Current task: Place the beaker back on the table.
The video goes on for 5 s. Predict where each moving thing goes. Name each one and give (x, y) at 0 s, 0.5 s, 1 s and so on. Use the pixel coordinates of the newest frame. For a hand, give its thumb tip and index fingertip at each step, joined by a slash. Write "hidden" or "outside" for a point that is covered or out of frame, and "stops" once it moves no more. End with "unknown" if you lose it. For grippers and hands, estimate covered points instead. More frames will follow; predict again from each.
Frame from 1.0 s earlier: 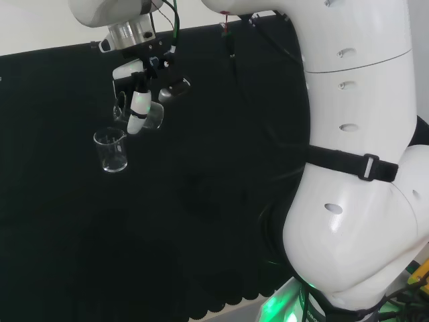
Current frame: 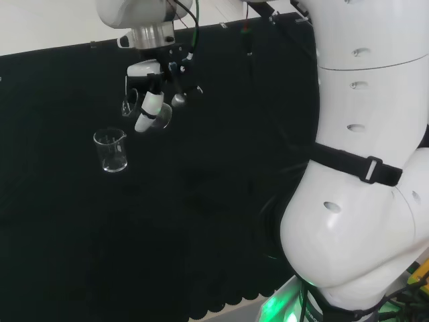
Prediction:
clear glass beaker: (147, 109) (148, 107) (151, 110) (155, 114) (158, 119) (159, 121) (158, 123) (158, 125) (160, 127) (162, 129) (163, 131)
white and black robot hand: (139, 129)/(127, 103) (139, 126)/(129, 102) (142, 128)/(133, 105) (145, 130)/(135, 107) (148, 133)/(138, 110) (149, 134)/(140, 111) (148, 135)/(140, 113) (147, 136)/(139, 114) (149, 138)/(143, 116) (151, 141)/(146, 118) (152, 144)/(147, 120)

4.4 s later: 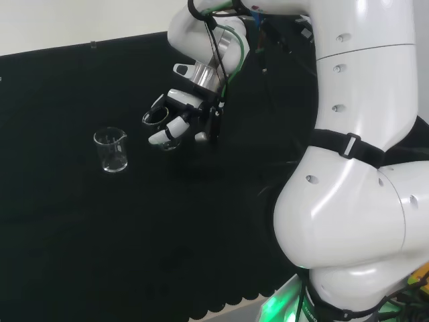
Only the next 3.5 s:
white and black robot hand: (151, 140)/(145, 117) (152, 143)/(146, 119) (152, 146)/(148, 122) (155, 146)/(148, 122) (159, 143)/(147, 120) (159, 144)/(145, 118) (160, 134)/(146, 103) (167, 126)/(155, 94)

